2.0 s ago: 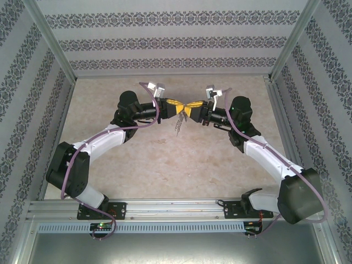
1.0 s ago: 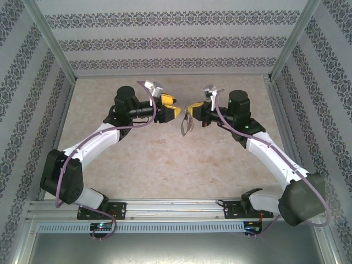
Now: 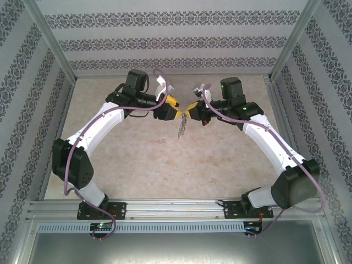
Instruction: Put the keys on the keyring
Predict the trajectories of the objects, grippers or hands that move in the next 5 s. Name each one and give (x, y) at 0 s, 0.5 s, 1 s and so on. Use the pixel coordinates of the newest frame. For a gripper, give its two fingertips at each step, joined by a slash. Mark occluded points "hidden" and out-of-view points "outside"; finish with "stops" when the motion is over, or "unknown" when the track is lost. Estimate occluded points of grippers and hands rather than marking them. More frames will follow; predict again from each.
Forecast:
oval metal keyring holder with small rings: (182, 127) (181, 126) (183, 128) (184, 128) (184, 124) (183, 118) (183, 112) (191, 106) (194, 106) (196, 107) (197, 107)
small silver key: (185, 120) (184, 120) (184, 120) (186, 120) (186, 116) (187, 110) (188, 105) (197, 99) (200, 98) (201, 98) (202, 97)
robot's left gripper: (179, 105)/(181, 113) (180, 109)/(182, 114) (182, 110)/(183, 113) (184, 112)/(184, 112) (186, 114)/(186, 114) (184, 106)/(184, 106) (183, 97)/(183, 97) (192, 90)/(192, 90) (195, 93)/(195, 93) (197, 91)/(197, 91) (197, 91)/(197, 91)
robot's right gripper: (186, 112)/(186, 112) (185, 113)/(185, 113) (184, 112)/(185, 112) (185, 111)/(185, 111) (196, 110)/(201, 105) (195, 114)/(202, 113) (192, 121)/(200, 118) (189, 113)/(196, 110) (196, 106)/(204, 103) (198, 102)/(205, 100) (202, 100)/(203, 100)

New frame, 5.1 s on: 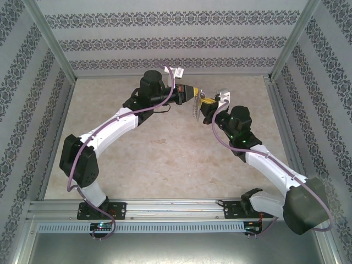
oval metal keyring holder with small rings: (197, 107) (187, 108) (182, 109) (185, 112) (187, 115) (188, 117) (188, 117) (188, 118) (186, 118) (186, 117) (185, 113)
small silver key: (202, 97) (197, 102) (193, 105) (191, 107) (189, 108) (188, 109) (189, 109) (189, 108) (188, 108) (189, 108) (192, 107)
robot's left gripper: (197, 90)/(197, 90) (197, 93)/(197, 93) (195, 97)/(195, 97) (194, 96)/(194, 96) (184, 99)/(184, 99) (185, 100)/(185, 100) (185, 100)/(185, 100) (185, 100)/(185, 100) (185, 100)/(185, 100) (179, 95)/(180, 97) (166, 91)/(172, 95)
robot's right gripper: (202, 100)/(202, 100) (198, 104)/(198, 104) (191, 109)/(191, 109) (193, 115)/(199, 112) (204, 110)/(210, 108) (196, 100)/(201, 98) (190, 99)/(193, 97) (189, 99)/(190, 99) (188, 100)/(188, 100) (190, 99)/(190, 99) (193, 99)/(193, 99)

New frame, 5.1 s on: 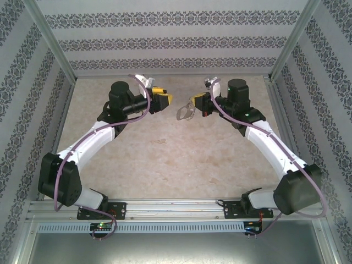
oval metal keyring holder with small rings: (185, 112) (178, 127) (178, 127) (178, 127) (178, 127) (182, 126) (184, 123) (182, 119) (180, 120) (181, 120) (177, 120)
small silver key: (192, 107) (184, 118) (184, 118) (184, 118) (184, 118) (186, 119) (186, 117) (186, 113) stops
robot's left gripper: (166, 91)/(172, 96) (169, 101)/(174, 106) (175, 109)/(177, 114) (179, 112)/(181, 116) (182, 112)/(183, 115) (183, 112)/(183, 113) (184, 112)/(184, 112) (183, 106)/(183, 106) stops
robot's right gripper: (192, 99)/(192, 99) (184, 110)/(184, 110) (185, 111)/(185, 111) (184, 112)/(184, 112) (183, 112)/(183, 112) (184, 111)/(184, 111) (191, 110)/(196, 105) (191, 124)/(198, 119) (184, 119)/(191, 114) (185, 114)/(187, 113) (184, 115)/(184, 115)

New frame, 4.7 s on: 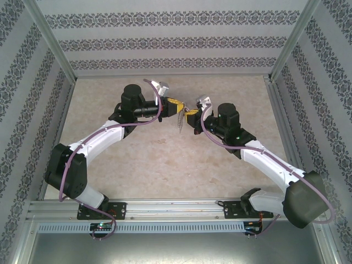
oval metal keyring holder with small rings: (180, 120) (175, 120) (175, 120) (174, 121) (184, 119) (184, 116) (184, 116) (185, 116) (186, 116) (186, 125) (186, 129)
small silver key: (186, 111) (184, 111) (184, 111) (183, 111) (184, 111) (183, 112) (185, 112) (186, 112) (188, 111) (187, 117) (187, 121)
robot's left gripper: (183, 106)/(183, 106) (183, 105)/(183, 105) (182, 105)/(182, 105) (183, 105)/(183, 105) (182, 105)/(182, 105) (182, 105)/(182, 105) (182, 105)/(182, 105) (182, 105)/(182, 105) (178, 101)/(181, 108) (179, 103)/(182, 111) (181, 108)/(183, 115)
robot's right gripper: (185, 114)/(185, 114) (181, 115)/(182, 115) (180, 117)/(182, 114) (192, 114)/(196, 110) (188, 108)/(192, 105) (186, 104)/(189, 101) (185, 104)/(187, 103) (185, 104)/(185, 104) (189, 104)/(189, 104) (190, 112)/(190, 112) (189, 115)/(190, 115)

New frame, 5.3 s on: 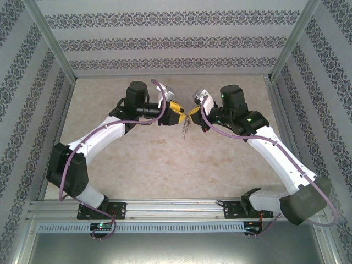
robot's left gripper: (184, 111)/(185, 117) (188, 115)/(189, 118) (189, 113)/(189, 115) (189, 113)/(189, 113) (189, 112)/(189, 112) (187, 112)/(188, 112) (188, 115)/(188, 115) (189, 116)/(189, 116) (189, 115)/(189, 115) stops
robot's right gripper: (189, 115)/(189, 115) (189, 115)/(189, 115) (189, 113)/(189, 113) (190, 111)/(190, 111) (202, 112)/(210, 107) (193, 124)/(203, 119) (192, 130)/(202, 125) (193, 129)/(203, 124) (185, 132)/(194, 126) (190, 128)/(200, 122) (189, 130)/(200, 123)

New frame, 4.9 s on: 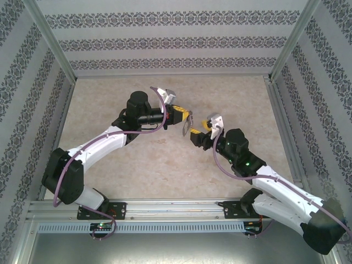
oval metal keyring holder with small rings: (188, 125) (188, 125) (187, 125) (186, 125) (188, 125) (180, 126) (187, 126) (183, 129) stops
small silver key: (192, 119) (192, 119) (192, 119) (191, 117) (192, 117) (188, 119) (190, 117) (191, 116) (191, 114) stops
robot's right gripper: (191, 129)/(201, 123) (192, 128)/(202, 122) (187, 123)/(196, 117) (191, 118)/(192, 118) (192, 119)/(192, 119) (187, 122)/(187, 122) (190, 121)/(190, 121) (191, 119)/(191, 119) (192, 117)/(192, 116) (189, 115)/(190, 115) (193, 114)/(193, 114)

